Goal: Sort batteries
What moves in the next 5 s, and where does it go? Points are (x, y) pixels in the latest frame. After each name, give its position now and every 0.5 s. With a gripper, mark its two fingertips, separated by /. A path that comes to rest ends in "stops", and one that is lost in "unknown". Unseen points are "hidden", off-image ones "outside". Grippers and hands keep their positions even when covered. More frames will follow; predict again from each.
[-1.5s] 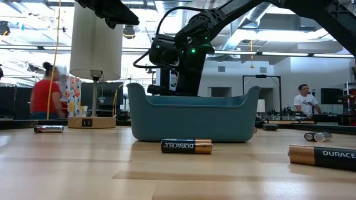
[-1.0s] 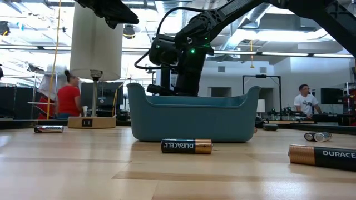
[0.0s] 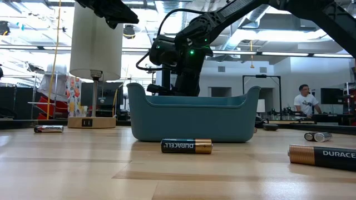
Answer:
robot's right gripper: (165, 129)/(184, 135) (168, 130)/(186, 136) (168, 129)/(188, 137) (174, 130)/(195, 137) (177, 131)/(198, 137) (175, 130)/(197, 136) (170, 129)/(192, 134) (170, 129)/(190, 134) (168, 128)/(189, 132) (176, 132)/(192, 133) (181, 132)/(188, 133)

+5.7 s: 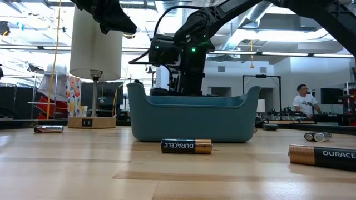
silver and black battery: hidden hidden hidden (169, 61) (180, 58) (188, 55) hidden hidden hidden hidden hidden
robot's left gripper: (135, 32)/(135, 30) (135, 32)/(135, 30) (134, 34)/(134, 31) (122, 34)/(122, 31) (101, 49)/(101, 47) (102, 50)/(101, 48) (101, 50)/(101, 48) (101, 61)/(99, 57) (80, 83)/(75, 80) (72, 89)/(70, 86) (60, 122)/(59, 123)
robot's right gripper: (180, 132)/(184, 133) (174, 125)/(178, 125) (154, 94)/(157, 95) (161, 67)/(164, 68) (186, 59)/(188, 60) (182, 56)/(190, 62) (170, 40)/(180, 45) (194, 41)/(204, 46) (230, 62)/(239, 66) (219, 57)/(225, 57) (215, 50)/(219, 50)

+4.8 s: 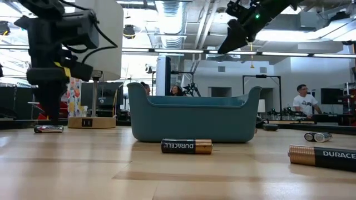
silver and black battery: (49, 129) (47, 129) (45, 129) (52, 126) (90, 106) (144, 54) (172, 101) hidden hidden hidden hidden
robot's left gripper: (56, 120)/(55, 121) (54, 124)/(52, 125) (48, 134)/(47, 137) (52, 135)/(52, 136) (92, 107)/(92, 107) (148, 54)/(148, 52) (164, 78)/(166, 70) (158, 42)/(160, 33) (154, 40)/(154, 31) stops
robot's right gripper: (217, 53)/(221, 53) (214, 46)/(217, 46) (213, 42)/(215, 42) (213, 42)/(216, 43) (214, 38)/(217, 40) (237, 7)/(240, 13) (241, 29)/(245, 34) (241, 79)/(247, 81) (241, 120)/(249, 118) (244, 137)/(250, 134) (243, 135)/(245, 135)

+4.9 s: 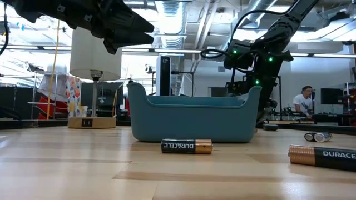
teal plastic bin: (193, 116) (193, 116) (193, 116) (193, 116) (193, 116) (193, 116) (193, 116) (193, 116) (193, 116) (190, 116) (185, 116)
black and copper battery: (251, 130) hidden (211, 70) hidden hidden hidden hidden hidden hidden hidden hidden
black and copper battery: (187, 146) (187, 146) (187, 146) (187, 146) (187, 146) (187, 146) (187, 146) (187, 146) (187, 146) (182, 146) (163, 146)
robot's left gripper: (153, 40)/(154, 30) (153, 40)/(154, 30) (151, 45)/(152, 36) (149, 41)/(148, 31) (147, 41)/(146, 31) (148, 38)/(144, 28) (133, 10)/outside (185, 31)/(173, 12) (201, 104)/(200, 108) (183, 136)/(181, 146) (174, 142)/(171, 153)
robot's right gripper: (244, 135)/(246, 135) (240, 122)/(241, 121) (207, 70)/(208, 71) (186, 75)/(191, 78) (205, 37)/(211, 43) (265, 44)/(262, 54) (273, 40)/(266, 52) (275, 24)/(267, 39) (273, 19)/(265, 34) (270, 18)/(263, 33) (268, 18)/(261, 32)

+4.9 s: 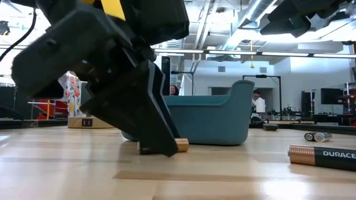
black and copper battery: (163, 146) (162, 146) (162, 147) (188, 117) (199, 76) (196, 67) hidden hidden hidden hidden hidden
robot's left gripper: (177, 140)/(174, 151) (167, 149)/(166, 153) (170, 146)/(169, 148) (194, 120)/(194, 122) (201, 32)/(202, 31) (198, 59)/(199, 59) (188, 80)/(189, 80) (184, 89)/(187, 89) (185, 76)/(188, 76) (169, 41)/(172, 39) (143, 29)/(146, 26)
robot's right gripper: (268, 18)/(261, 32) (265, 20)/(259, 34) (264, 20)/(258, 34) (264, 20)/(258, 34) (265, 21)/(258, 34) (264, 22)/(257, 34) (267, 31)/(260, 39) (263, 47)/(259, 53) (285, 49)/(275, 61) (300, 65)/(278, 75) (240, 106)/(232, 104)

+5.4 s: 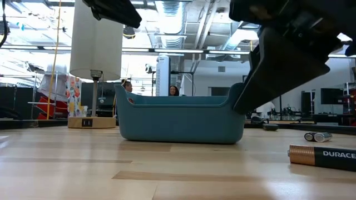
black and copper battery: (328, 158) (328, 158) (328, 158) (325, 157) (320, 155) (318, 155) (319, 149) (261, 50) (213, 41) (192, 63) (189, 79)
robot's left gripper: (139, 26)/(141, 21) (139, 26)/(140, 22) (138, 27)/(140, 23) (139, 26)/(141, 22) (139, 26)/(141, 22) (139, 26)/(141, 22) (139, 26)/(140, 22) (137, 21)/(139, 17) (130, 25)/(131, 18) (123, 27)/(123, 19) (127, 31)/(127, 24)
robot's right gripper: (235, 113)/(233, 110) (241, 120)/(240, 114) (249, 112)/(245, 107) outside/(318, 123) (343, 187)/(313, 167) (330, 184)/(319, 175) (321, 163)/(314, 159) (257, 40)/(255, 43) (196, 39)/(197, 40) (192, 69)/(193, 69) (186, 79)/(190, 80)

